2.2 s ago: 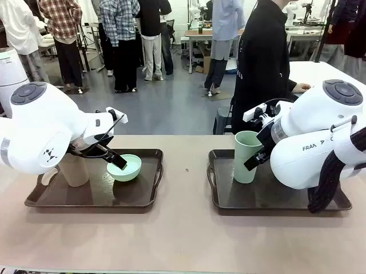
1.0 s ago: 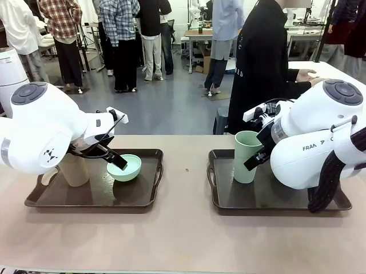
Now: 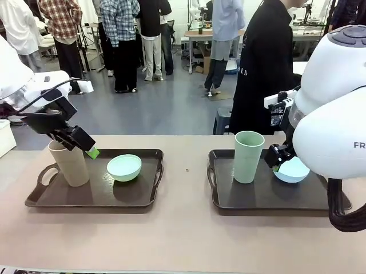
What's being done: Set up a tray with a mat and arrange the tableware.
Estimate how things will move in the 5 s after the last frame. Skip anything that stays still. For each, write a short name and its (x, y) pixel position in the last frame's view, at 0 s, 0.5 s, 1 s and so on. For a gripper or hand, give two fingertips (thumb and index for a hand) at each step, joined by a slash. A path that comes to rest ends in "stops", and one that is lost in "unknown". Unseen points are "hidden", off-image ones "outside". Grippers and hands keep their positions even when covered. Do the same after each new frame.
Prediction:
blue cloth mat: hidden (328, 95) (326, 79) (319, 68) (297, 74) (265, 90) (251, 101) (260, 112) (264, 118) (268, 121) (268, 120)
hand on the left: outside (335, 91)/(337, 98) (330, 76)/(335, 83) (320, 65)/(327, 72) (292, 72)/(297, 78) (254, 84)/(256, 91) (232, 94)/(232, 102) (239, 104)/(237, 112) (243, 107)/(241, 115) (247, 110)/(244, 118) (248, 108)/(244, 116)
hand on the right: outside (318, 84)/(320, 89) (319, 70)/(322, 75) (317, 61)/(320, 65) (301, 67)/(303, 72) (278, 82)/(281, 86) (268, 94)/(272, 99) (277, 105)/(281, 110) (283, 110)/(287, 116) (288, 115)/(292, 120) (289, 114)/(293, 119)
robot's left gripper: (93, 155)/(73, 147) (46, 114)/(37, 128) (34, 94)/(33, 116) outside outside outside stops
robot's right gripper: (307, 157)/(276, 168) outside/(348, 114) outside outside outside outside stops

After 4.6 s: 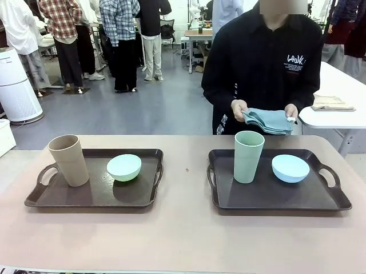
blue cloth mat: (268, 121) (267, 119) (259, 113) (252, 107) (257, 106) (260, 107) (260, 109) (258, 110) (254, 108) (253, 105) (256, 101)
hand on the left: (247, 110)/(244, 118) (249, 106)/(246, 114) (255, 96)/(254, 102) (261, 86)/(263, 90) (256, 82)/(260, 84) (256, 80)/(260, 85) (258, 79)/(261, 90) (255, 81)/(261, 90) (252, 82)/(257, 87) (234, 82)/(238, 88) (214, 78)/(219, 87)
hand on the right: (288, 115)/(292, 120) (287, 111)/(290, 117) (278, 100)/(277, 106) (269, 90)/(264, 95) (270, 83)/(266, 88) (269, 81)/(266, 85) (265, 81)/(263, 86) (261, 82)/(262, 88) (263, 81)/(263, 87) (278, 80)/(275, 86) (299, 78)/(296, 85)
robot's left gripper: outside outside outside outside (12, 13)/(4, 30) (49, 30)/(39, 40) (168, 98)/(155, 93) (161, 87)/(147, 82) (193, 149)/(195, 135) (201, 163)/(205, 147) (219, 150)/(218, 134)
robot's right gripper: outside outside outside outside outside outside (327, 119)/(302, 120) (330, 114)/(305, 116) (320, 142)/(293, 143) (321, 149)/(294, 149) (324, 162)/(297, 161)

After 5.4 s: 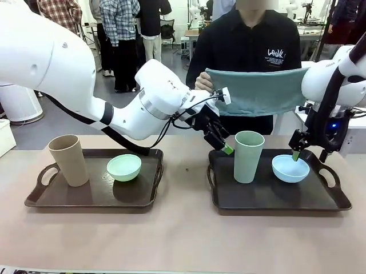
tall green cup: (249, 156) (249, 156) (249, 156) (250, 158) (252, 160) (250, 159) (245, 126) (238, 97) (236, 96) stops
light blue bowl: (290, 168) (290, 168) (290, 168) (290, 168) (290, 168) (288, 166) (304, 160) (329, 147) (327, 139) (326, 136) (327, 135)
blue cloth mat: (256, 92) (250, 91) (242, 87) (243, 90) (246, 96) (256, 91) (243, 99) (239, 104) (241, 105) (249, 99) (258, 118)
hand on the left: (208, 74)/(212, 84) (223, 51)/(225, 58) (242, 33)/(245, 39) (250, 40)/(253, 45) (256, 54)/(259, 58) (240, 70)/(243, 75) (242, 65)/(246, 67) outside outside outside outside
hand on the right: (307, 71)/(305, 78) (297, 94)/(296, 101) (271, 108)/(273, 114) (264, 85)/(265, 91) (262, 54)/(261, 60) (277, 52)/(276, 58) (261, 58)/(260, 66) (256, 65)/(253, 72) (257, 73)/(254, 78) (292, 62)/(287, 67) (320, 95)/(317, 102)
robot's left gripper: (231, 151)/(228, 136) (233, 159)/(231, 144) (242, 163)/(241, 148) (249, 170)/(249, 159) (250, 170)/(250, 160) (249, 167)/(249, 162) (248, 156)/(246, 145) (237, 107)/(233, 93) (234, 114)/(230, 99) (234, 109)/(231, 94) (235, 109)/(231, 94)
robot's right gripper: (322, 162)/(296, 160) (315, 161)/(290, 161) (312, 166)/(288, 165) (312, 168)/(290, 168) (308, 169)/(293, 169) (301, 169)/(299, 169) (305, 166)/(304, 166) (343, 150)/(342, 150) (339, 142)/(337, 142) stops

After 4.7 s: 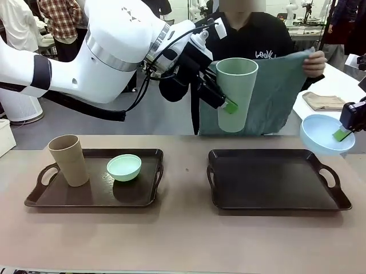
tall green cup: (236, 94) (236, 94) (236, 94) (236, 94) (236, 94) (236, 94) (236, 94) (236, 96) (239, 114) (243, 141) (244, 141)
light blue bowl: (327, 135) (327, 135) (327, 135) (327, 135) (327, 135) (327, 135) (327, 135) (326, 137) (317, 154) (308, 168) (303, 170)
blue cloth mat: (253, 96) (262, 132) (269, 164) (272, 178) (274, 183) (277, 188) stops
hand on the left: outside outside (217, 177)/(221, 185) (216, 191)/(217, 199) (214, 170)/(212, 177) (212, 149)/(207, 155) (211, 135)/(207, 140) (214, 123)/(212, 129) outside (234, 114)/(232, 119) outside
hand on the right: (309, 55)/(304, 61) (327, 121)/(326, 129) (344, 178)/(346, 187) (349, 188)/(351, 198) (327, 165)/(330, 175) (304, 143)/(308, 152) (283, 130)/(285, 138) (263, 123)/(263, 129) (259, 121)/(258, 127) (260, 117)/(261, 124) (257, 116)/(260, 122)
robot's left gripper: (234, 109)/(231, 94) (235, 109)/(231, 94) (234, 109)/(231, 94) (234, 109)/(231, 94) (234, 109)/(231, 94) (234, 109)/(231, 94) (234, 109)/(231, 94) (234, 109)/(231, 94) (237, 133)/(234, 117) (239, 154)/(237, 137) (241, 156)/(239, 139)
robot's right gripper: (339, 139)/(338, 139) (339, 140)/(338, 139) (339, 140)/(338, 139) (339, 140)/(338, 139) (339, 140)/(338, 139) (339, 140)/(338, 139) (339, 140)/(338, 139) (339, 140)/(338, 139) (328, 162)/(327, 162) (321, 171)/(320, 171) (316, 174)/(314, 174)

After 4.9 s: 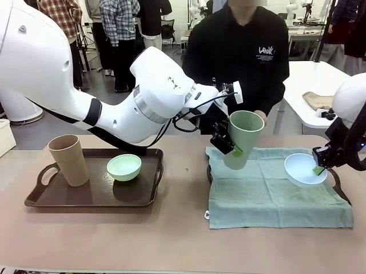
tall green cup: (243, 139) (248, 147) (245, 158) stops
light blue bowl: (305, 170) (291, 170) stops
beige cloth mat: (328, 103) (328, 103) (328, 103) (328, 103) (328, 103) (326, 103) (326, 103) (322, 101) (308, 95) (305, 84) (291, 87)
hand on the left: outside (237, 120)/(236, 126) (266, 120)/(262, 124) (294, 107)/(292, 112) (319, 100)/(319, 107) (333, 98)/(332, 110) (343, 102)/(341, 109) (334, 105)/(336, 109) (316, 95)/(318, 101) (308, 80)/(308, 87) (290, 82)/(290, 89)
hand on the right: (257, 115)/(260, 122) (257, 116)/(260, 121) (273, 104)/(276, 109) (293, 95)/(296, 97) (305, 89)/(310, 90) (312, 90)/(317, 93) (320, 91)/(326, 94) (315, 90)/(322, 93) (300, 85)/(309, 86) (300, 75)/(309, 77) (291, 78)/(298, 80)
robot's left gripper: (240, 154)/(238, 137) (246, 160)/(244, 144) (244, 170)/(242, 154) (242, 171)/(240, 154) (229, 176)/(225, 162) (208, 162)/(199, 147) (169, 134)/(150, 121) (176, 142)/(158, 128) (176, 140)/(159, 126) (120, 118)/(101, 113) (91, 118)/(74, 114)
robot's right gripper: (318, 173)/(317, 173) (304, 173)/(303, 173) (301, 174)/(300, 174) (307, 177)/(299, 176) (325, 171)/(304, 170) (339, 166)/(316, 165) (350, 157)/(327, 160) (350, 161)/(326, 163) (350, 161)/(326, 163) (344, 159)/(321, 158) (344, 159)/(321, 157)

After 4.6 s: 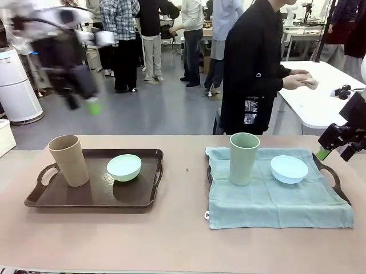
beige cloth mat: (305, 82) (287, 88) (270, 94) (253, 99) (236, 100) (209, 96) (169, 92) (146, 96) (133, 105) (123, 111) (114, 115)
hand on the left: (307, 77)/(307, 84) (286, 83)/(286, 90) (265, 89)/(264, 96) (245, 93)/(242, 100) (224, 90)/(220, 95) (200, 84)/(197, 89) (162, 81)/(160, 86) (139, 85)/(136, 90) (122, 93)/(119, 97) (108, 99)/(105, 103) (96, 104)/(93, 107)
hand on the right: (301, 73)/(309, 75) (289, 79)/(295, 82) (276, 84)/(281, 89) (263, 91)/(266, 96) (248, 96)/(250, 103) (220, 93)/(223, 99) (178, 89)/(179, 95) (156, 93)/(158, 99) (147, 102)/(150, 108) (139, 107)/(142, 113) (131, 109)/(135, 115)
robot's left gripper: (90, 113)/(72, 110) (93, 116)/(75, 113) (5, 82)/(12, 103) outside/(6, 106) outside outside stops
robot's right gripper: (344, 159)/(320, 158) (342, 159)/(319, 157) outside/(364, 116) outside outside stops

